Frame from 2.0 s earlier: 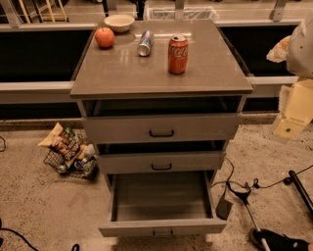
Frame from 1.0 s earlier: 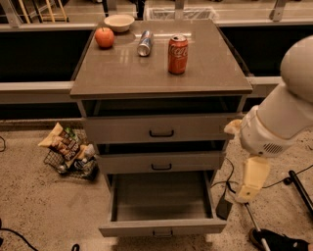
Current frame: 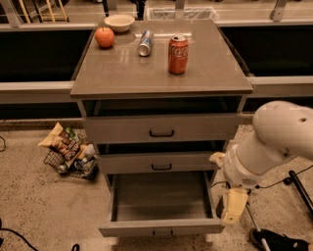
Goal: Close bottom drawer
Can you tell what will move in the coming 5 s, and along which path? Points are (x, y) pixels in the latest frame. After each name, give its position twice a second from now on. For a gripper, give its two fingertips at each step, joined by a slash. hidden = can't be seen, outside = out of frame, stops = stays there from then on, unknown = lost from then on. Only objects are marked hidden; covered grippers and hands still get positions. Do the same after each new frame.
white robot gripper with yellow fingers: (210, 159)/(225, 224) (202, 172)/(219, 232) (195, 183)/(213, 238) (194, 186)/(212, 240) (194, 196)/(212, 247) (192, 206)/(209, 249) (189, 214)/(207, 249) (188, 215)/(207, 249) (187, 218)/(208, 249) (188, 231)/(201, 249) (189, 237)/(197, 249)

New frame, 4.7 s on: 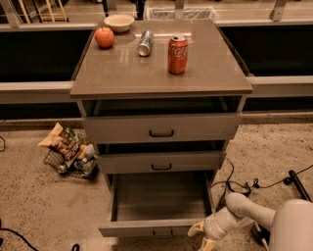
gray drawer with black handle: (162, 204) (162, 204) (162, 204) (162, 204) (162, 203) (162, 201) (162, 199) (162, 195) (161, 189) stops
white robot gripper with yellow fingers: (189, 235)/(199, 249) (189, 238)/(196, 249) (189, 241)/(193, 247) (189, 242)/(191, 244) (187, 239)/(189, 241) (185, 235)/(187, 238) (185, 231)/(187, 234) (184, 218)/(191, 242) (185, 205)/(199, 247) (185, 206)/(195, 237) (187, 209)/(190, 223)

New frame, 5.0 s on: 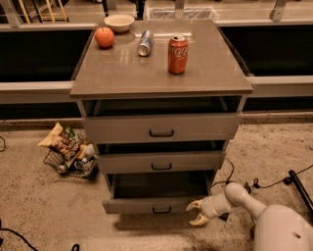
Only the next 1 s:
gray drawer with black handle: (161, 189) (161, 186) (160, 176)
white robot gripper with yellow fingers: (187, 209)/(190, 223) (190, 204)/(193, 215) (192, 184)/(201, 221)

